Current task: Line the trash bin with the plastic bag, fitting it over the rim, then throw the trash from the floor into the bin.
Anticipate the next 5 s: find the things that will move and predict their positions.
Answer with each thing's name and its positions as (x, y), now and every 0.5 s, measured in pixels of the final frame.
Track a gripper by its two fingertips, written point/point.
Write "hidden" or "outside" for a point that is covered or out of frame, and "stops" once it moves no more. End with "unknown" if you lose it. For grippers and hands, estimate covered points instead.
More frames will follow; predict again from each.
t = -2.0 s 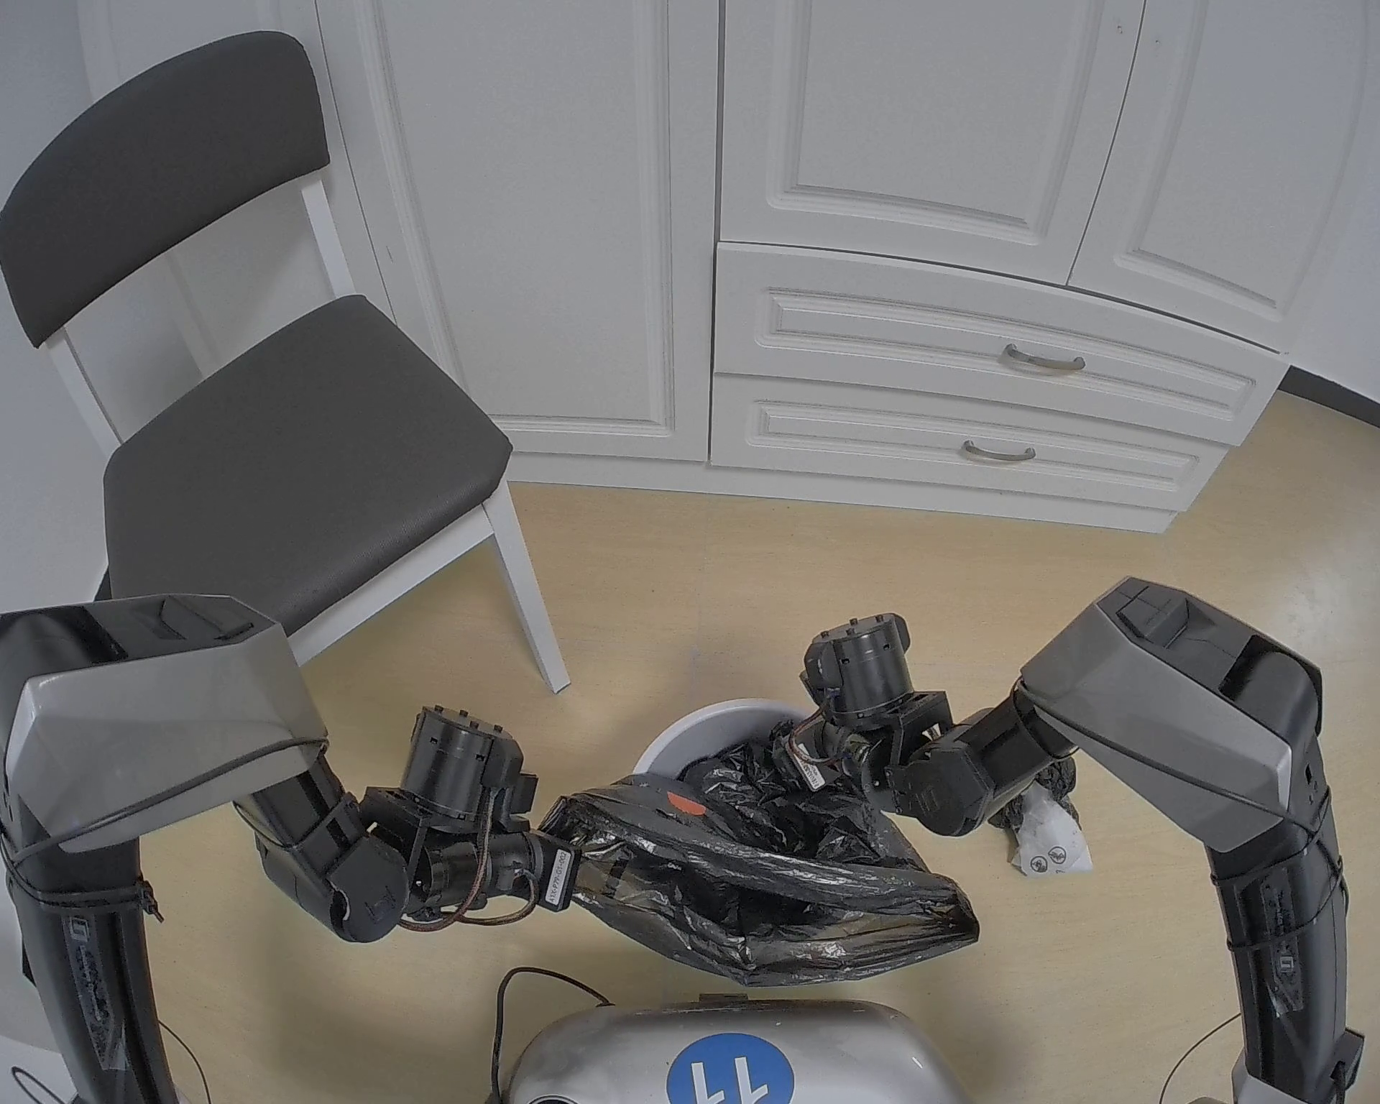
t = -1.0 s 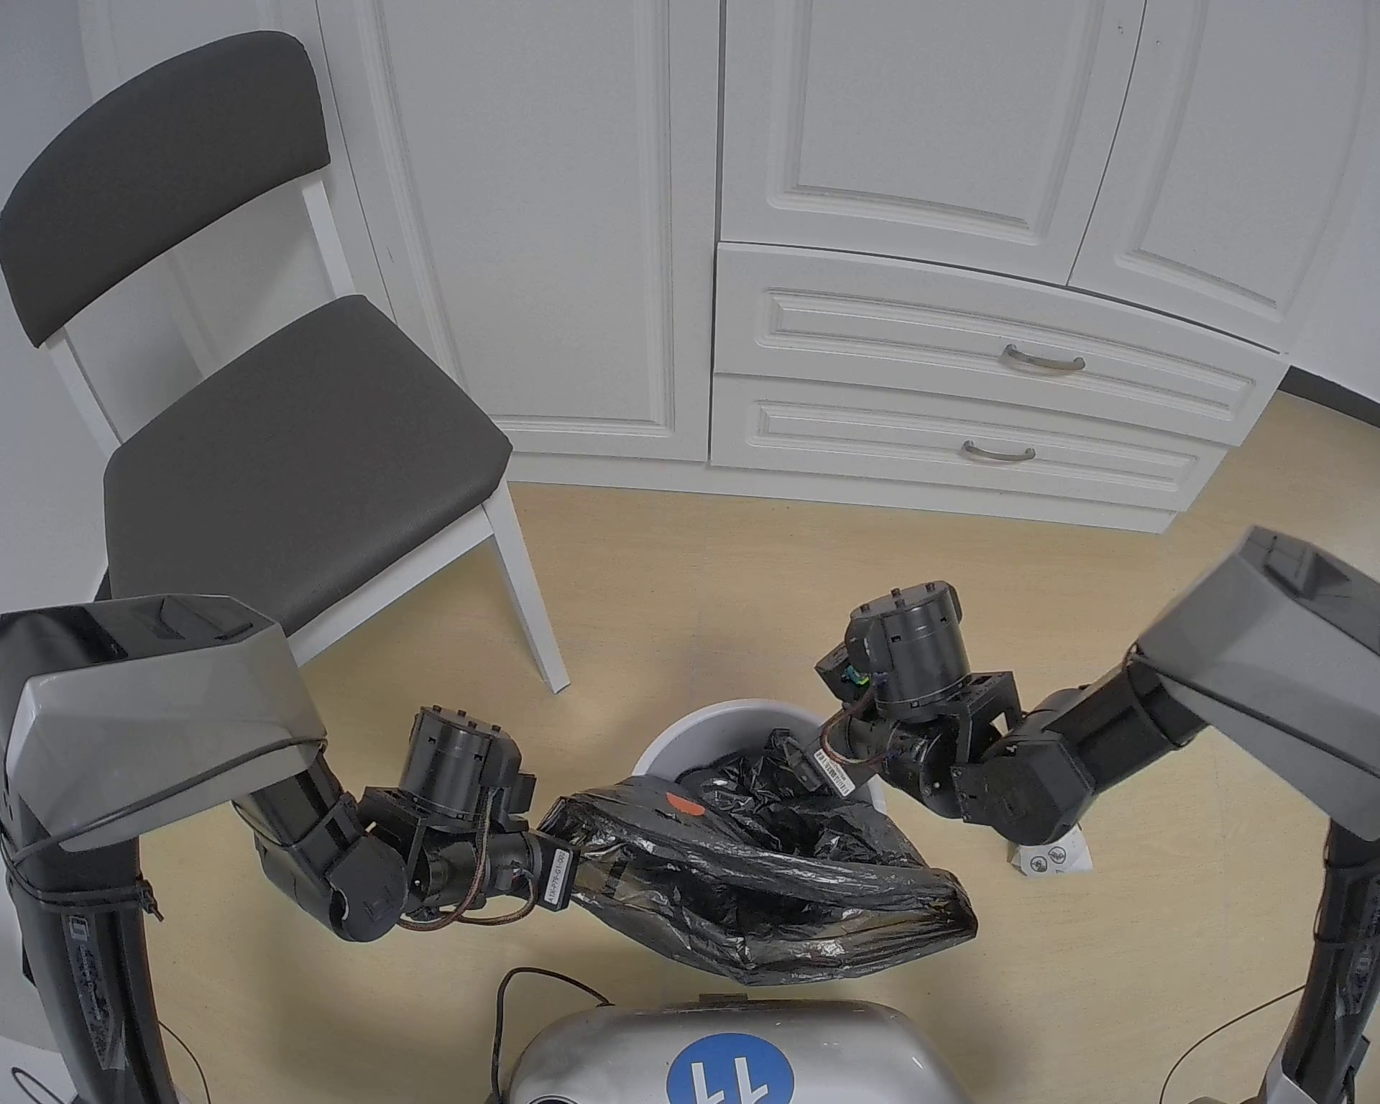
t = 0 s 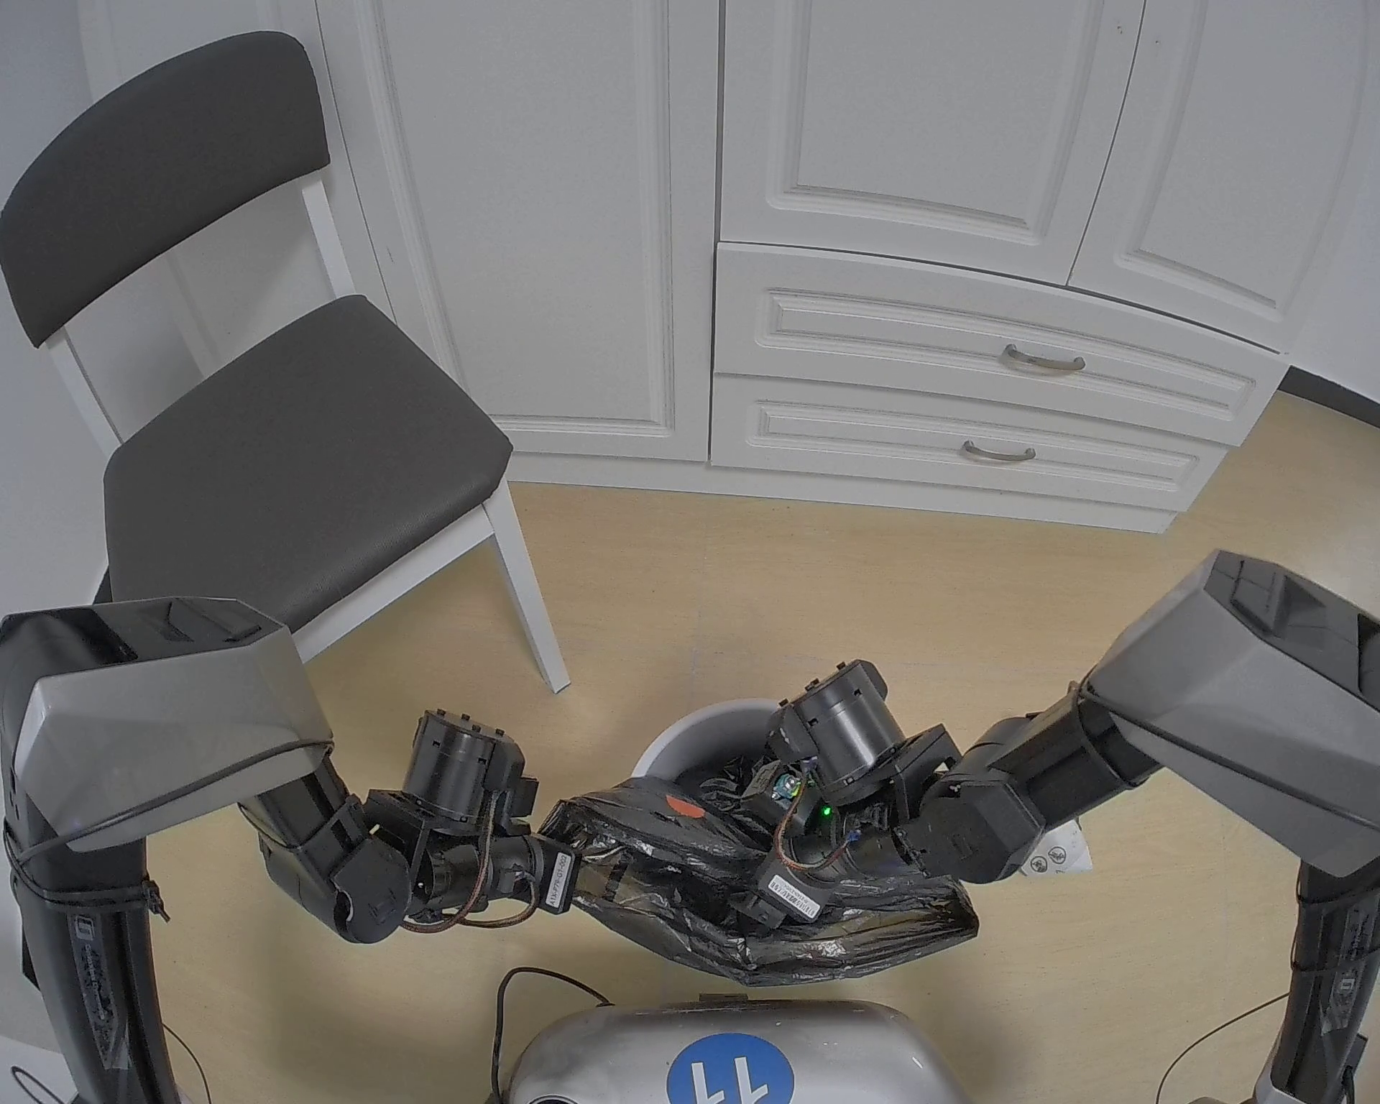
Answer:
black plastic bag: (763, 869) (761, 857) (763, 809) (758, 805) (763, 811) (757, 815) (745, 809) (720, 783) (699, 782) (677, 781) (670, 792)
white round trash bin: (757, 815) (757, 815) (757, 815) (757, 815) (757, 815) (757, 815) (752, 811) (727, 794) (709, 795) (690, 796) (682, 801)
robot's left gripper: (559, 848)/(564, 850) (569, 826)/(575, 827) (611, 780)/(617, 780) (614, 779)/(619, 779) (600, 798)/(606, 799) (595, 795)/(601, 796) (597, 795)/(602, 795) (596, 793)/(602, 794) (577, 774)/(583, 775) (532, 751)/(537, 752) (516, 741)/(522, 742)
robot's right gripper: (739, 896)/(801, 801) (767, 780)/(771, 776) (767, 655)/(772, 653) (738, 667)/(807, 640) (788, 737)/(883, 677) (793, 821)/(877, 759) (775, 778)/(856, 726) (713, 699)/(798, 658) (688, 704)/(773, 662) (719, 695)/(813, 643) (701, 765)/(794, 707)

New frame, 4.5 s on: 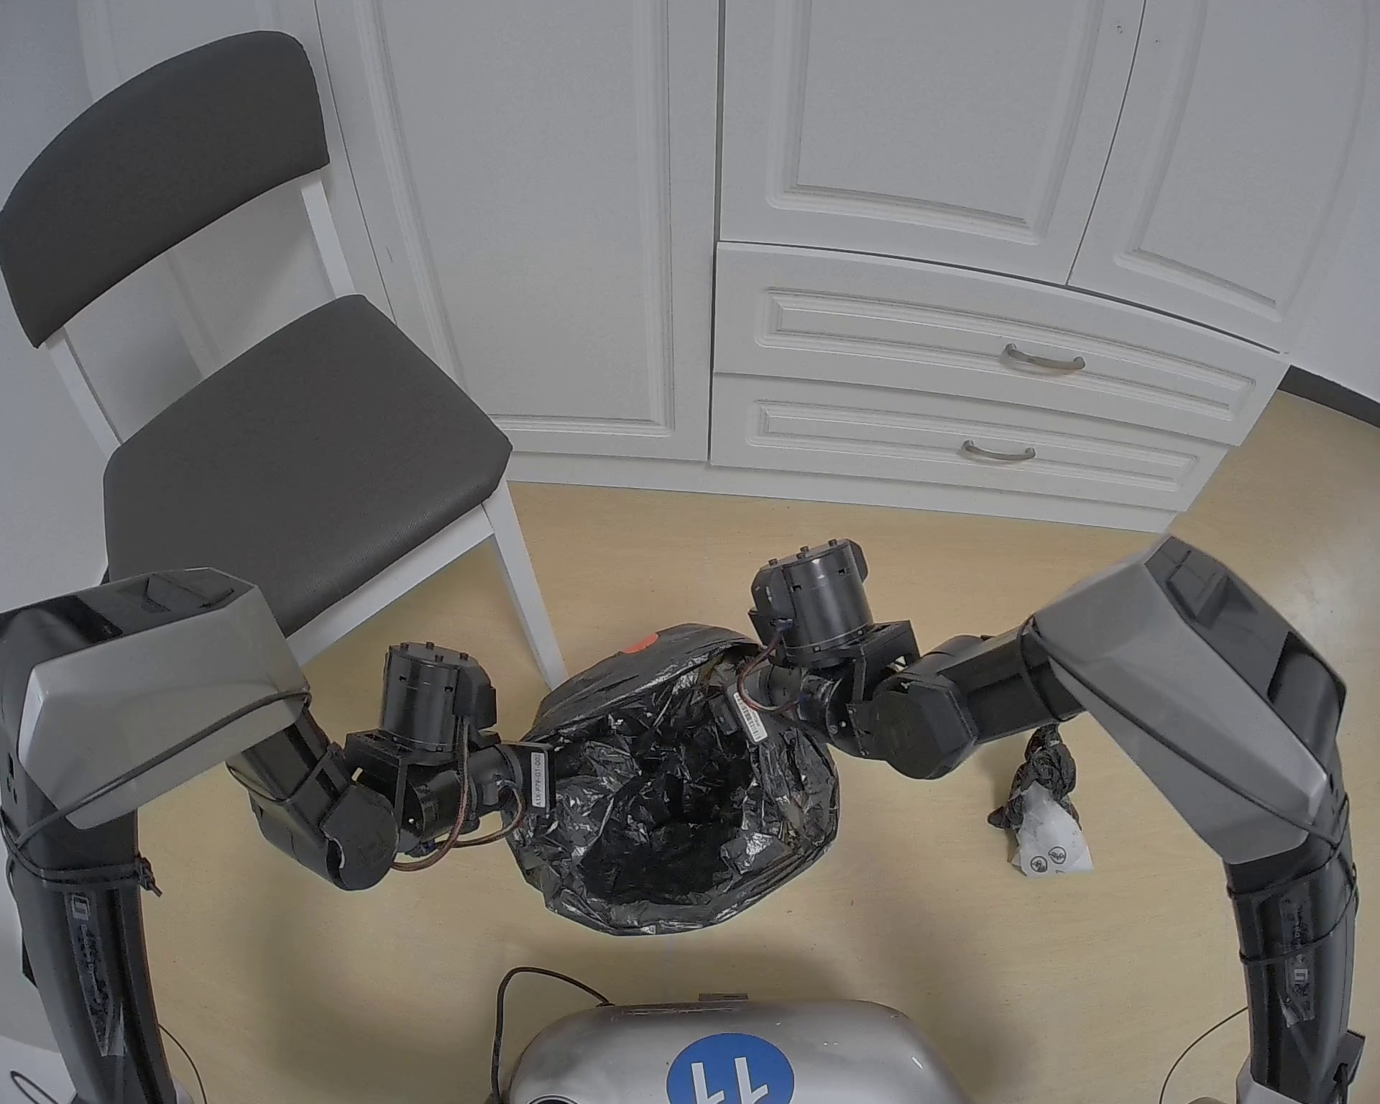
black plastic bag: (677, 781) (670, 792) (662, 804) (662, 801) (662, 798) (659, 800) (658, 797) (658, 787) (661, 782) stops
robot's left gripper: (532, 751)/(537, 752) (516, 741)/(522, 742) (514, 739)/(519, 739) (516, 723)/(522, 723) (516, 716)/(521, 716) (516, 714)/(522, 714) (516, 700)/(521, 700) (522, 674)/(527, 673) (523, 663)/(528, 662) (517, 664)/(522, 662) (523, 680)/(528, 679)
robot's right gripper: (719, 695)/(813, 643) (701, 765)/(794, 707) (691, 820)/(775, 760) (717, 756)/(817, 695) (737, 741)/(832, 688) (705, 790)/(791, 739) (713, 780)/(804, 728) (728, 741)/(828, 695) (761, 710)/(857, 675) (767, 654)/(863, 630) (779, 654)/(871, 632)

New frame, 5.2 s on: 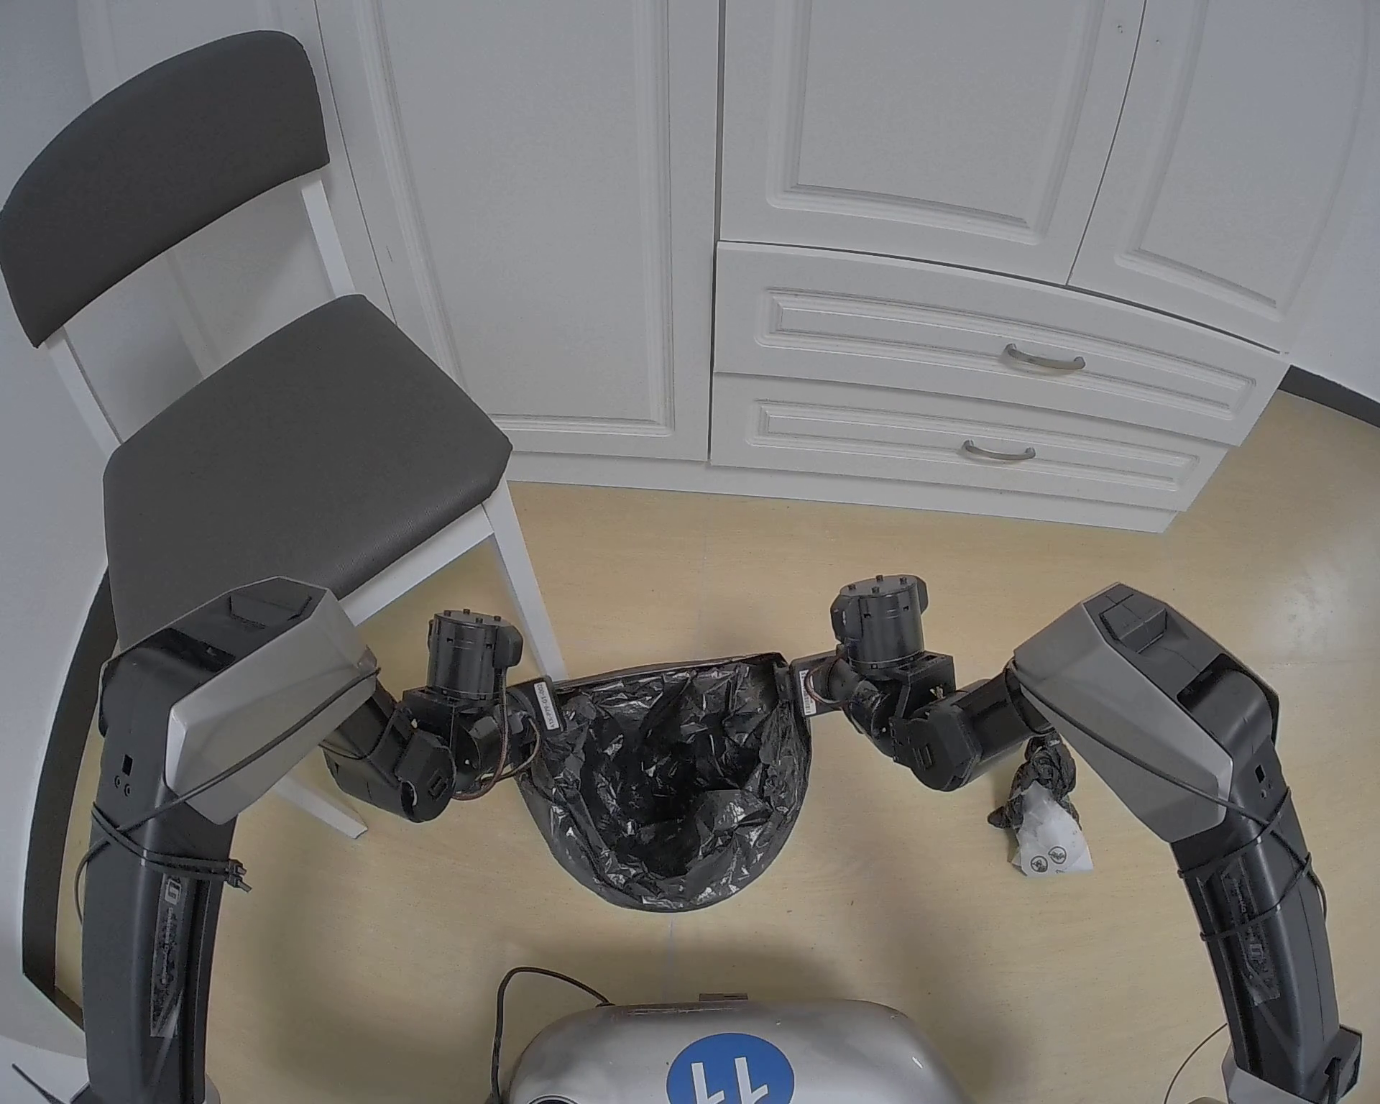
robot's left gripper: (521, 699)/(526, 697) (507, 710)/(512, 709) (517, 731)/(523, 730) (495, 763)/(501, 762) (489, 766)/(494, 765) (446, 776)/(539, 777) (426, 790)/(524, 806) (407, 786)/(517, 814) (418, 785)/(518, 787) (430, 791)/(517, 785) (440, 816)/(524, 809)
robot's right gripper: (786, 663)/(877, 642) (789, 667)/(881, 644) (808, 710)/(910, 672) (816, 712)/(922, 690) (784, 750)/(891, 735) (777, 758)/(884, 742) (786, 751)/(895, 730) (803, 783)/(913, 753) (802, 783)/(910, 756) (735, 812)/(838, 788) (783, 831)/(884, 798)

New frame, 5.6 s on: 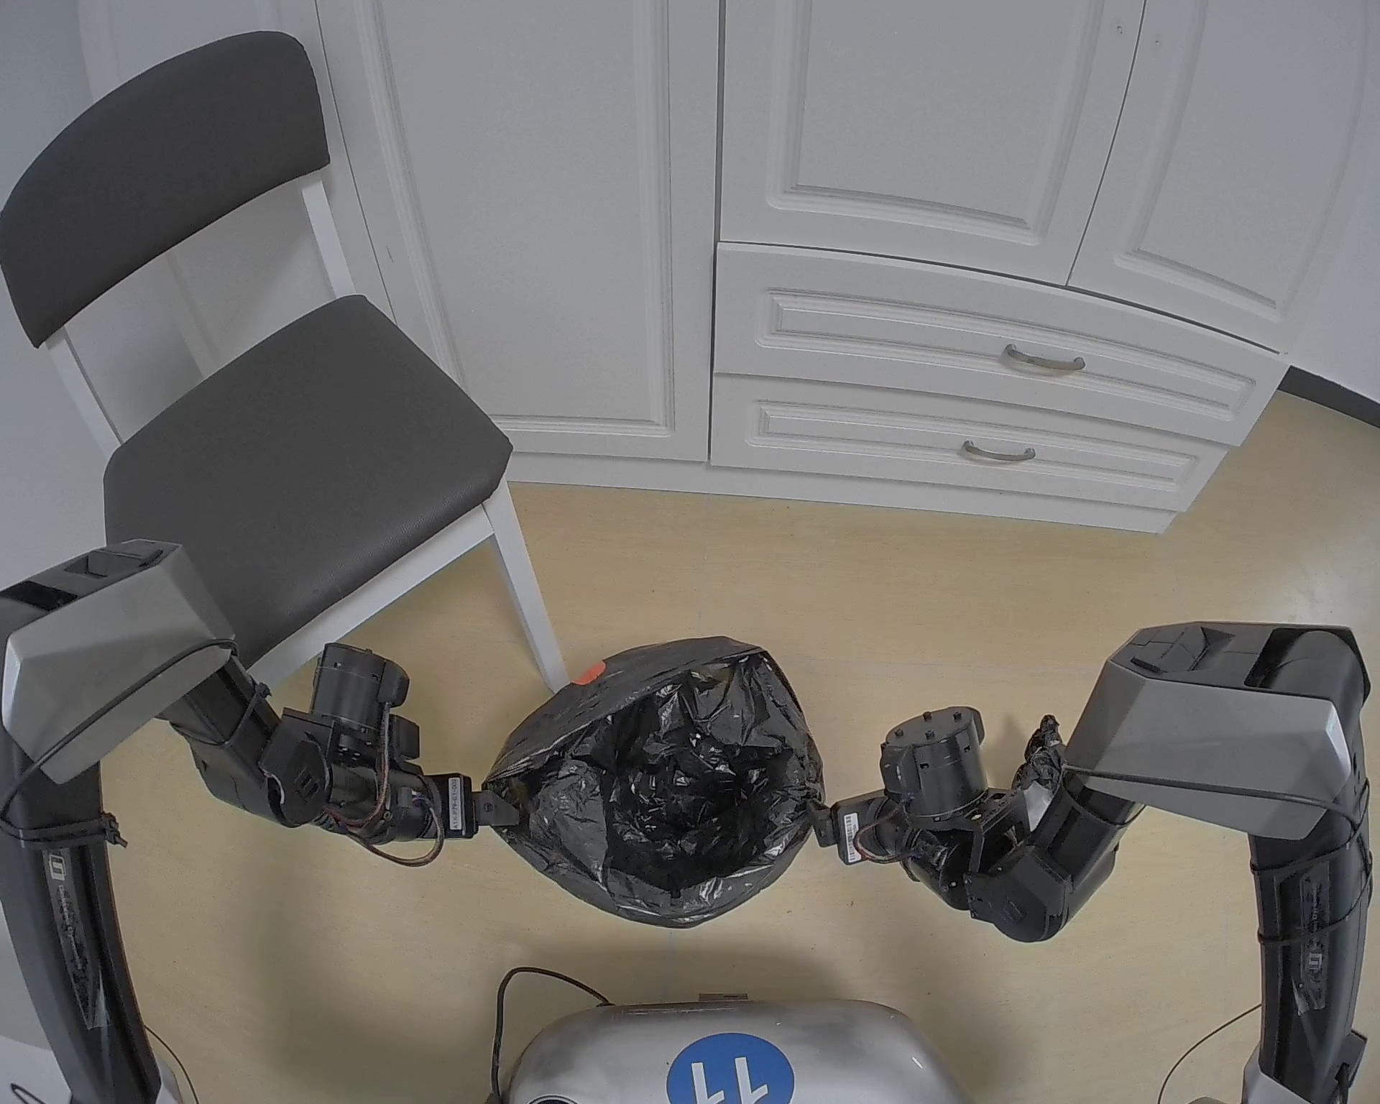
black plastic bag: (664, 781) (663, 785) (659, 784) (658, 794) (656, 802) (655, 802) (655, 802) (655, 800) (655, 798) (656, 806) (657, 815)
robot's left gripper: (426, 821)/(513, 816) (431, 817)/(517, 810) (436, 768)/(517, 740) (452, 789)/(536, 766) (421, 796)/(509, 788) (419, 780)/(508, 781) (436, 777)/(527, 776) stops
robot's right gripper: (818, 802)/(916, 774) (815, 814)/(910, 787) (800, 805)/(894, 788) (798, 819)/(891, 802) (813, 809)/(909, 788) (799, 748)/(899, 734) (707, 683)/(808, 662) (665, 723)/(762, 689) (664, 672)/(762, 645) (669, 625)/(767, 602) (668, 674)/(759, 648)

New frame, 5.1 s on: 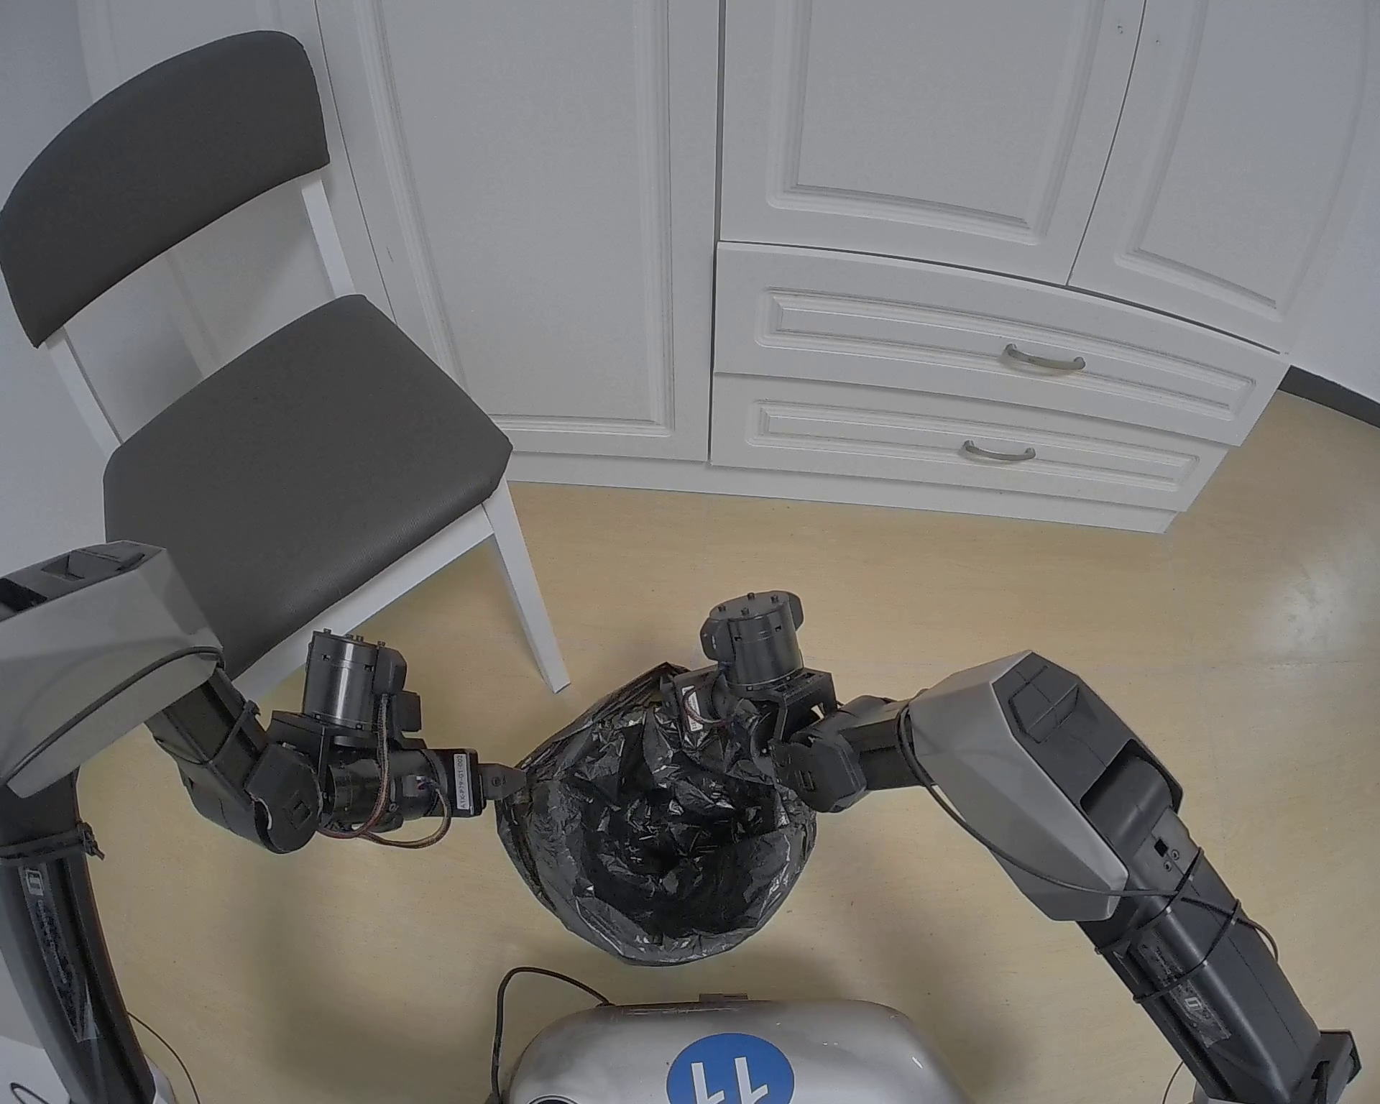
robot's left gripper: (428, 776)/(519, 776) (430, 781)/(520, 780) (427, 788)/(515, 784) (435, 799)/(523, 794) (436, 805)/(522, 801) (409, 795)/(501, 796) (392, 781)/(487, 785) (387, 775)/(483, 778) (389, 778)/(485, 782) (415, 798)/(507, 802) (445, 821)/(533, 825)
robot's right gripper: (671, 675)/(763, 648) (681, 655)/(775, 629) (708, 666)/(799, 643) (730, 689)/(818, 675) (749, 690)/(835, 681) (766, 647)/(864, 634) (765, 663)/(863, 650) (773, 721)/(861, 709) (776, 717)/(865, 707) (825, 698)/(926, 690) (872, 693)/(968, 696)

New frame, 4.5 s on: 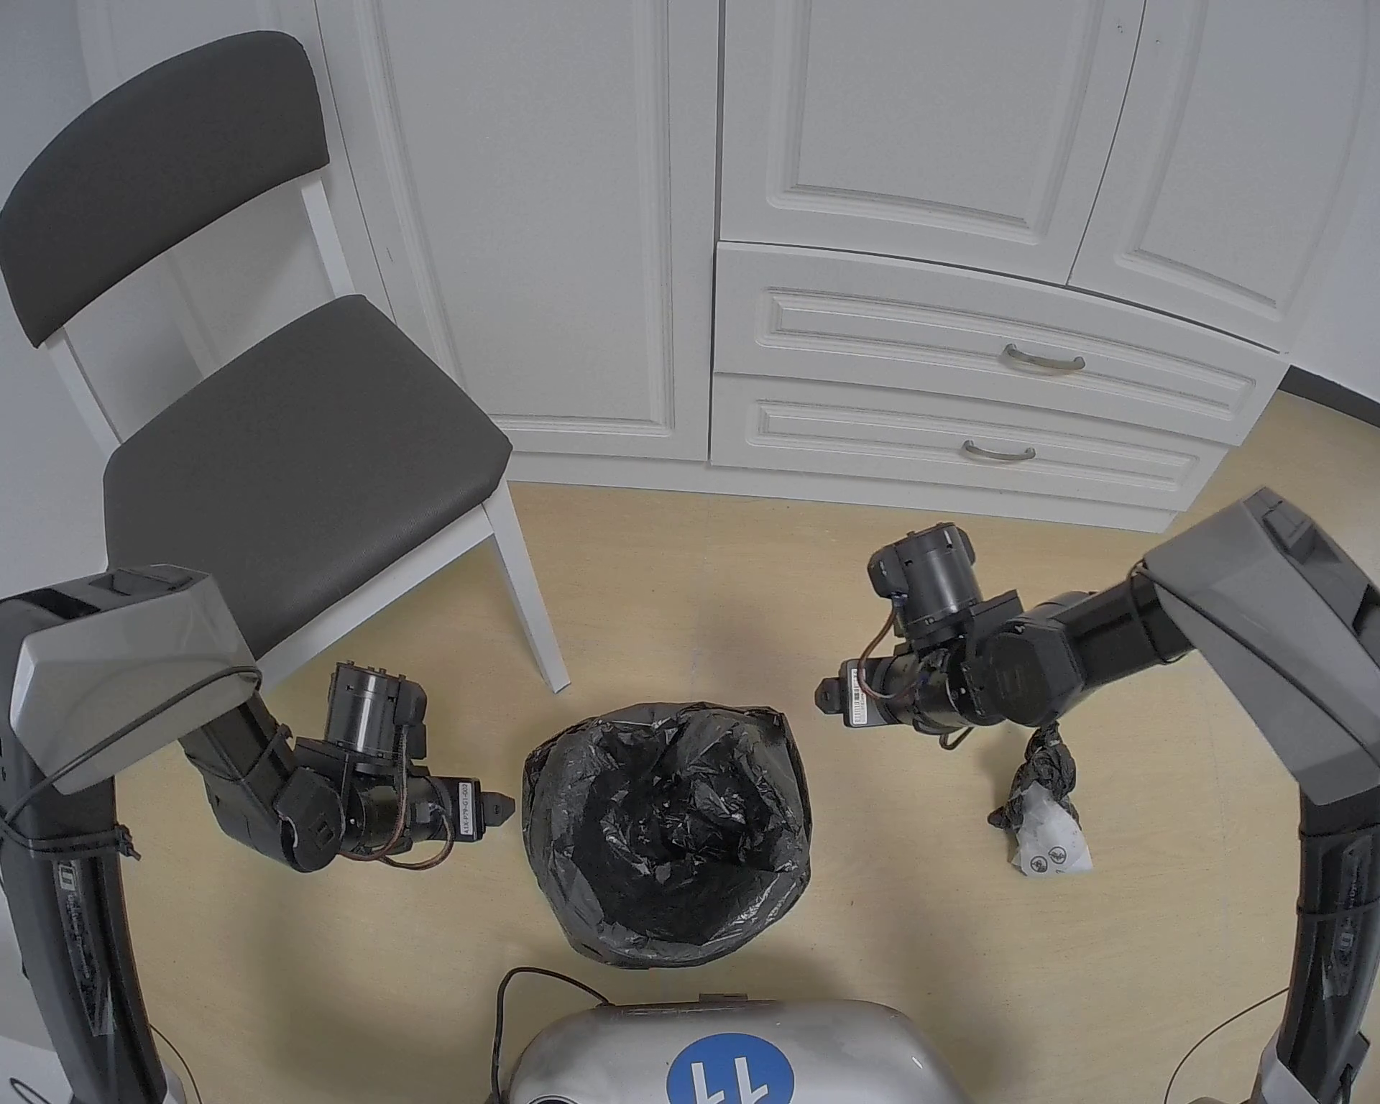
crumpled black and white trash: (1044, 804) (1044, 804) (1044, 804) (1044, 804) (1044, 804) (1044, 804) (1044, 804) (1045, 814) (1047, 827) (1054, 845) (1062, 831)
robot's left gripper: (415, 798)/(507, 802) (445, 821)/(533, 825) (453, 847)/(541, 850) (432, 856)/(520, 863) (375, 835)/(469, 845) (313, 817)/(413, 816) (274, 786)/(374, 778) (271, 771)/(375, 771) (275, 770)/(381, 775) (282, 772)/(389, 779) (283, 774)/(391, 781)
robot's right gripper: (825, 698)/(926, 690) (872, 693)/(968, 696) (940, 740)/(1027, 732) (1000, 744)/(1078, 737) (1038, 717)/(1117, 707) (1049, 655)/(1126, 635) (1032, 687)/(1102, 690) (1011, 739)/(1076, 747) (997, 750)/(1060, 756) (990, 794)/(1053, 797) (1019, 798)/(1026, 798)

